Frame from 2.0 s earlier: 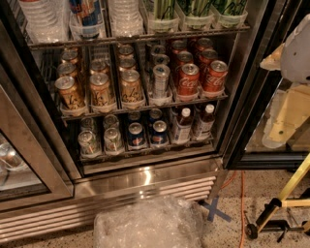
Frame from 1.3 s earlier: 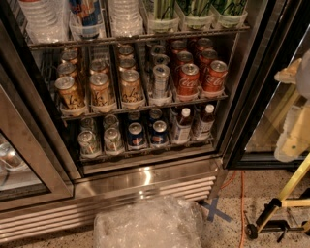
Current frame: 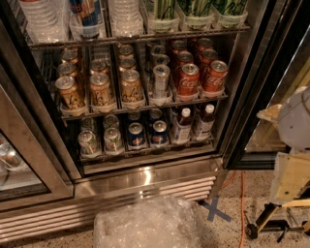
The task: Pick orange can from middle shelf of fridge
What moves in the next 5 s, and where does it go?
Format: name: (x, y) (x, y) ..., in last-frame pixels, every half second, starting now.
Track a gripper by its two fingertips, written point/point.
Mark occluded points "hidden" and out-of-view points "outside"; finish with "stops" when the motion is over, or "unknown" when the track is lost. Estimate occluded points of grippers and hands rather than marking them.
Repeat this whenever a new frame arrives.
robot gripper with yellow fingers: (257, 115)/(279, 203) (233, 124)/(262, 218) (203, 130)/(236, 229) (176, 141)/(213, 243) (163, 148)/(202, 246) (163, 147)/(203, 246) (163, 147)/(203, 246) (162, 158)/(199, 246) (160, 170)/(196, 246) (165, 187)/(201, 246) (167, 197)/(201, 246)

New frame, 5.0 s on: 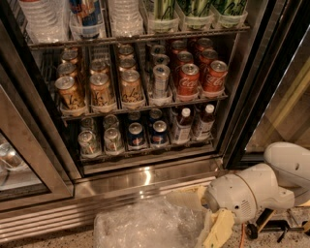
robot gripper with yellow fingers: (167, 197)/(201, 246) (165, 197)/(199, 246) (169, 193)/(195, 246) (172, 189)/(190, 246) (164, 186)/(185, 246) (164, 185)/(181, 246) (170, 183)/(172, 246) (198, 193)/(177, 246) (220, 198)/(183, 246) (234, 200)/(187, 246) (239, 201)/(188, 246)

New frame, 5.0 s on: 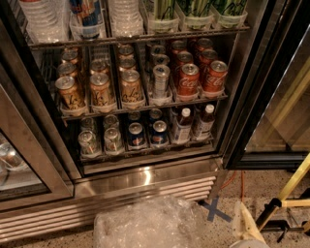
robot gripper with yellow fingers: (239, 201)/(188, 246) (248, 198)/(190, 246) (243, 189)/(182, 246) (237, 181)/(172, 246) (233, 180)/(169, 246) (231, 180)/(166, 246) stops

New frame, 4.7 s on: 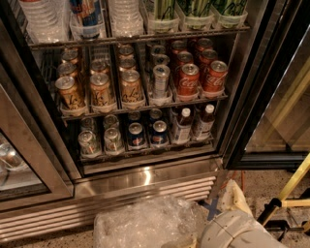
robot gripper with yellow fingers: (231, 180)/(166, 246) (231, 180)/(166, 246) (244, 178)/(175, 245) (269, 176)/(193, 242) (292, 174)/(209, 239) (303, 175)/(217, 237) (307, 172)/(225, 229) (308, 162)/(236, 214) (307, 145)/(234, 197) (303, 135)/(227, 188) (289, 120)/(216, 170)

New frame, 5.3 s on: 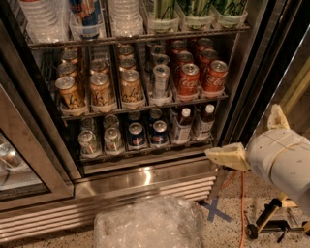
robot gripper with yellow fingers: (276, 105)/(205, 152) (264, 87)/(195, 136) (248, 65)/(179, 122) (238, 52)/(169, 113) (234, 46)/(166, 111) (222, 60)/(158, 122) (206, 77)/(148, 139) (174, 91)/(121, 156) (157, 101)/(105, 169) (140, 110)/(90, 182) (133, 128)/(84, 201)

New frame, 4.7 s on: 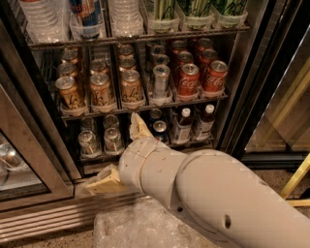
robot gripper with yellow fingers: (134, 113)/(84, 186) (132, 136)/(84, 208) (129, 158)/(84, 230) (128, 173)/(83, 244) (127, 171)/(82, 242) (127, 170)/(81, 240) (125, 165)/(79, 234) (125, 152)/(78, 219) (130, 142)/(80, 207) (137, 140)/(83, 202) (138, 139)/(84, 198)

